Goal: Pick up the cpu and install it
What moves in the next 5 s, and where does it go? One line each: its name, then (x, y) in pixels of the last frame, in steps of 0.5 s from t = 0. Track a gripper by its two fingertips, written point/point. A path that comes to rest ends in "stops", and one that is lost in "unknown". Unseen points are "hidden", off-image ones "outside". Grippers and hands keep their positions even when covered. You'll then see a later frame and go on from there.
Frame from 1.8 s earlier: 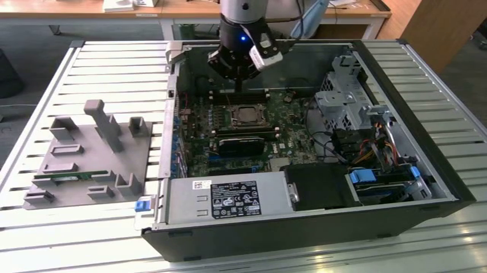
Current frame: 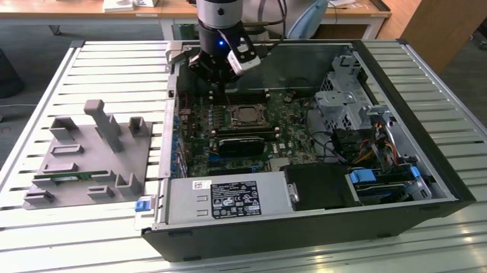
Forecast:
thin metal CPU socket lever: (228, 99) (228, 99) (228, 99) (228, 99) (228, 99) (232, 97) (241, 98) stops
gripper: (222, 97)/(221, 97) (220, 96)/(220, 96) (219, 94)/(219, 94) (219, 93)/(219, 93) (220, 92)/(220, 92) (227, 92)/(227, 92) (230, 92)/(230, 92) (231, 92)/(231, 92) (232, 91)/(231, 91) (232, 93)/(232, 93) (235, 94)/(235, 94)

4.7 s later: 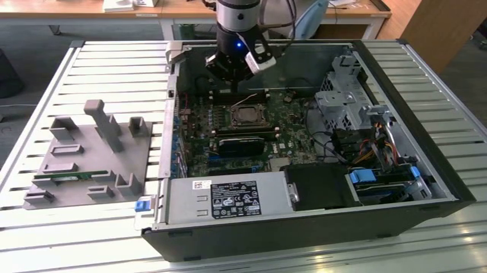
gripper: (234, 94)/(234, 94) (236, 95)/(235, 95) (238, 96)/(238, 96) (242, 98)/(242, 98) (243, 98)/(243, 98) (245, 99)/(244, 99) (246, 100)/(246, 100) (248, 101)/(248, 101) (249, 103)/(249, 103) stops

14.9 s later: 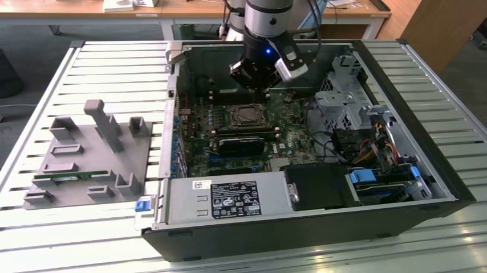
gripper: (257, 102)/(256, 102) (257, 107)/(257, 107) (257, 110)/(257, 110) (258, 113)/(257, 113) (258, 116)/(258, 116) (257, 119)/(257, 119) (249, 121)/(249, 121) (245, 122)/(245, 122) (245, 125)/(245, 125) (244, 127)/(244, 127) (241, 128)/(240, 128)

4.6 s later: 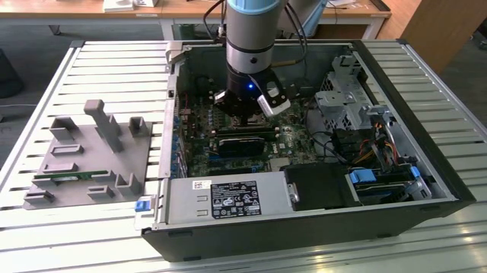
gripper: (243, 127)/(243, 127) (239, 128)/(239, 128) (237, 129)/(236, 129) (236, 130)/(236, 130) (236, 130)/(236, 130) (236, 131)/(235, 131) (234, 131)/(234, 131) (233, 130)/(233, 130) stops

